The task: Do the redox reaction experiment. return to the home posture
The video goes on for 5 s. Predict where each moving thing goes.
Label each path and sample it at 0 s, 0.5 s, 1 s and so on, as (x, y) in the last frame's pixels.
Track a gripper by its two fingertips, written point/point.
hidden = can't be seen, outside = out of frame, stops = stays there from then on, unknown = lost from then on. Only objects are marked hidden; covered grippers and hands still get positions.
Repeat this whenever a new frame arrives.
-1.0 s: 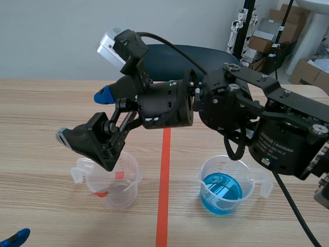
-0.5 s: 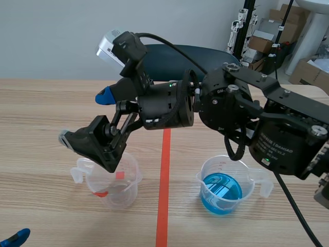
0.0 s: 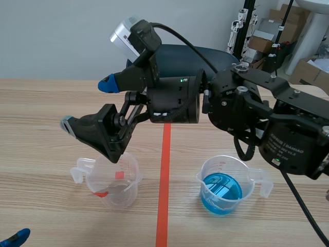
robot's left gripper: (30, 238)/outside (29, 232)/outside outside outside/(7, 155) outside/(39, 158) (4, 102)/(44, 166) (19, 95)/(54, 159) (21, 93)/(55, 157) stops
robot's right gripper: (70, 117)/(105, 85) (104, 84)/(140, 49) (175, 88)/(207, 48) (245, 101)/(282, 58) (286, 103)/outside (290, 96)/outside (270, 109)/outside (258, 112)/outside (257, 94)/outside stops

